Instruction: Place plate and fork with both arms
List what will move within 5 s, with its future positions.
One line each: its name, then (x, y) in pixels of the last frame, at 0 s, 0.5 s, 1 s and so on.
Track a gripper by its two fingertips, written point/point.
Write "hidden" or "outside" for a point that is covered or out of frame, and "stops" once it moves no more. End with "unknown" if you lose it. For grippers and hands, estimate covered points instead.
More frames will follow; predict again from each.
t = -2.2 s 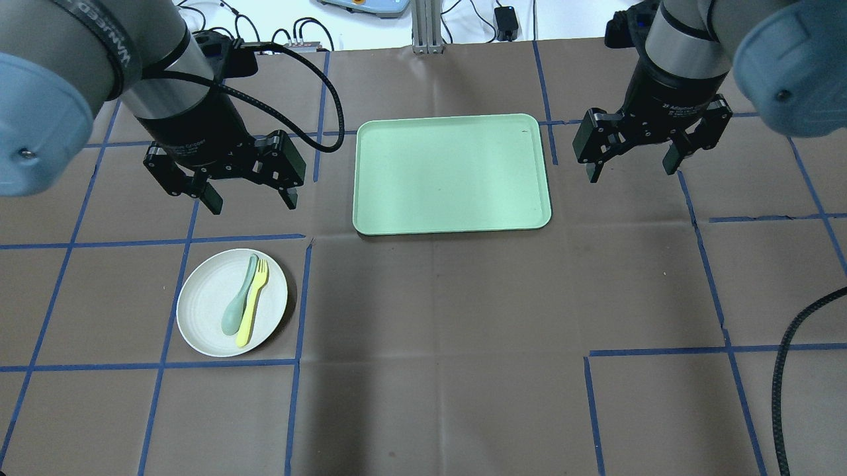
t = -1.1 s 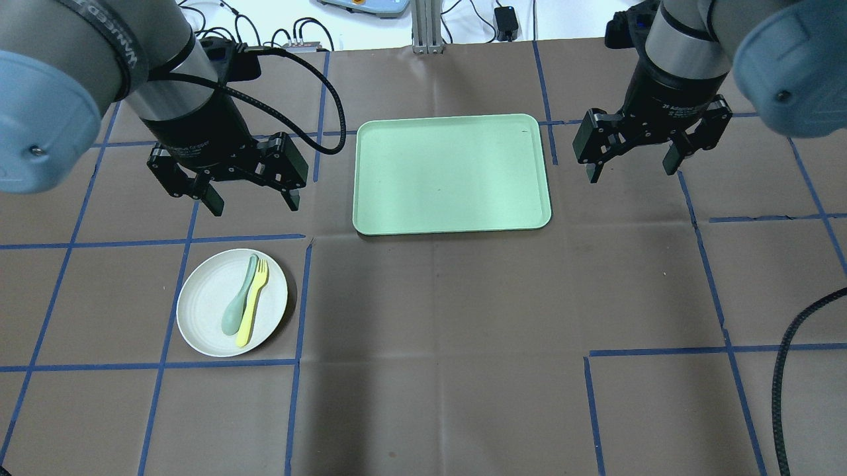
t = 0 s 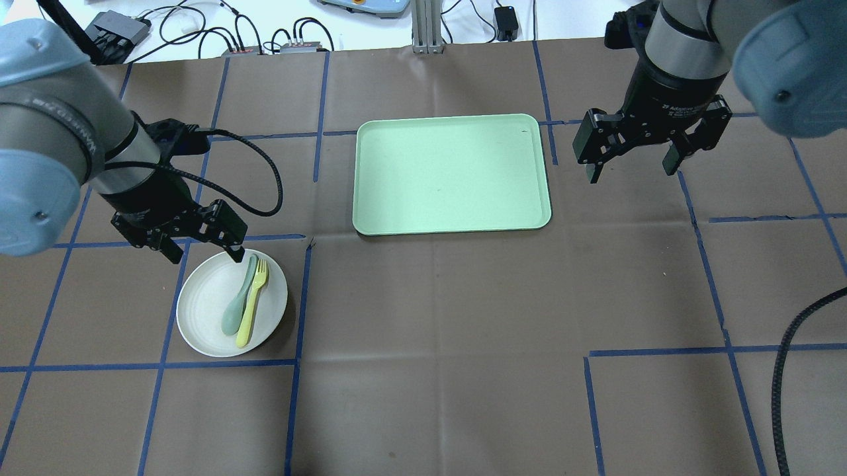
white plate: (232, 303) (232, 303) (232, 303) (232, 303) (232, 303) (235, 300) (238, 297) (259, 284) (323, 247) (386, 210) (429, 182)
yellow fork: (253, 303) (253, 303) (253, 303) (253, 303) (253, 303) (255, 301) (258, 298) (278, 286) (341, 248) (403, 210) (444, 183)
pale green spoon: (240, 297) (240, 297) (240, 297) (240, 297) (240, 297) (242, 295) (244, 293) (264, 281) (326, 244) (388, 208) (429, 181)
robot's left gripper: (184, 257)/(241, 255) (153, 281)/(201, 281) (152, 298)/(197, 297) (163, 302)/(205, 301) (166, 305)/(206, 304) (173, 308)/(201, 306) (186, 307)/(188, 307) (195, 291)/(197, 291) (255, 266)/(256, 266) (330, 217)/(332, 217) (381, 183)/(382, 183)

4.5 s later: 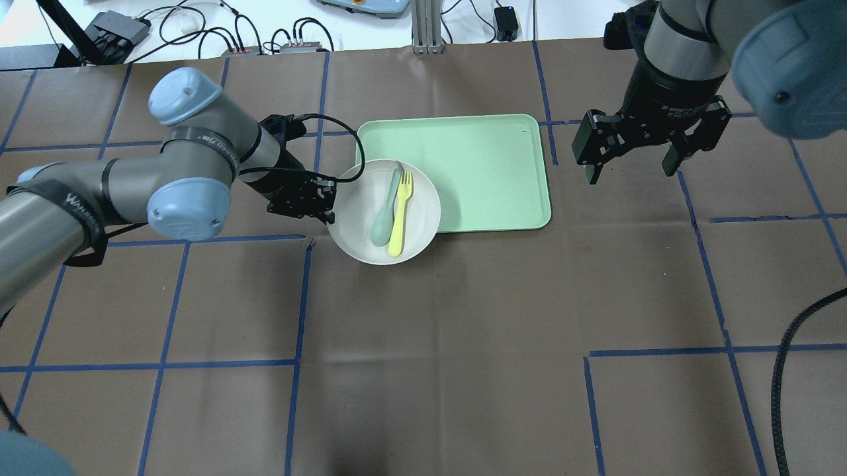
white plate: (384, 212) (427, 183) (441, 163) stops
yellow fork: (401, 212) (442, 184) (455, 164) stops
pale green spoon: (386, 209) (428, 182) (441, 161) stops
robot's left gripper: (327, 219)/(329, 219) (379, 184)/(381, 183) (389, 166)/(391, 166) (392, 164)/(393, 164) (393, 170)/(395, 169) (378, 171)/(403, 164) (327, 157)/(376, 148) (260, 174)/(326, 168) (226, 209)/(300, 207) (224, 228)/(297, 228) (224, 233)/(297, 233)
robot's right gripper: (594, 177)/(663, 170) (594, 177)/(664, 170) (594, 177)/(664, 170) (594, 177)/(664, 170) (594, 177)/(664, 170) (594, 179)/(663, 172) (594, 179)/(664, 172) (593, 180)/(662, 173) (586, 160)/(654, 154) (564, 133)/(630, 130) (483, 111)/(543, 108)

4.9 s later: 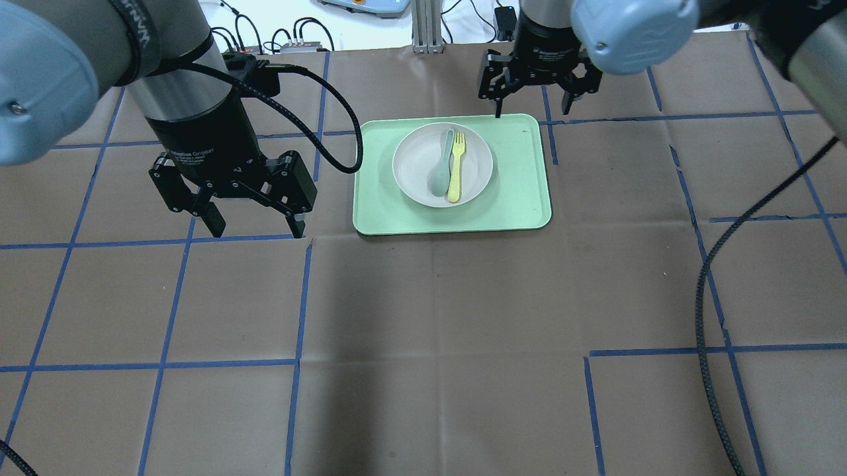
robot's left gripper: (224, 232)/(297, 232) (224, 234)/(297, 234) (225, 234)/(298, 234) (223, 234)/(296, 234) (227, 243)/(299, 243) (228, 286)/(299, 287) (219, 312)/(292, 312) (220, 318)/(293, 317) (218, 317)/(291, 317) (221, 296)/(293, 296) (235, 274)/(303, 274)
robot's right gripper: (502, 112)/(563, 110) (440, 118)/(493, 117) (442, 140)/(478, 139) (448, 161)/(474, 160) (448, 164)/(472, 163) (449, 166)/(472, 166) (453, 166)/(476, 166) (451, 168)/(474, 168) (454, 169)/(471, 169) (459, 166)/(465, 166) (459, 159)/(464, 159)

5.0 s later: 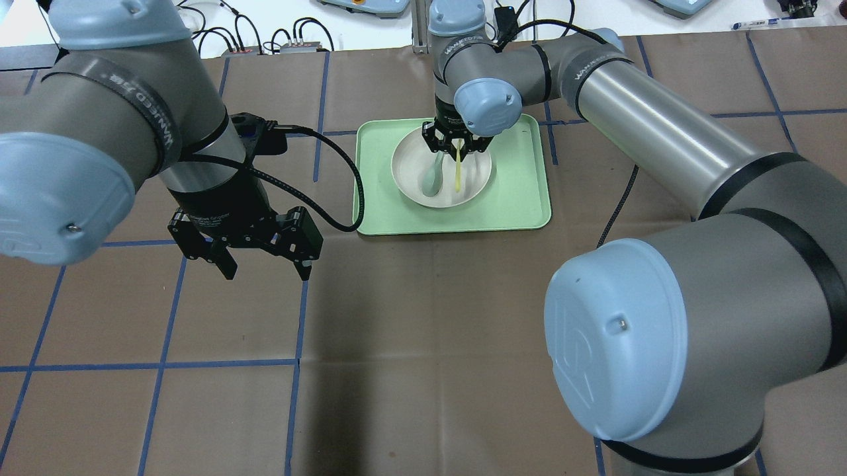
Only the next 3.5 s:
yellow fork: (458, 156) (473, 149) (514, 140) (517, 165) stops
robot's left gripper: (236, 274)/(304, 274) (245, 288)/(311, 287) (244, 294)/(310, 294) (244, 296)/(310, 297) (246, 297)/(311, 297) stops
robot's right gripper: (459, 158)/(464, 158) (469, 150)/(474, 150) (511, 140)/(516, 140) (517, 161)/(522, 161) (509, 159)/(531, 158) (505, 140)/(551, 139) (534, 128)/(587, 124) (575, 143)/(639, 139)

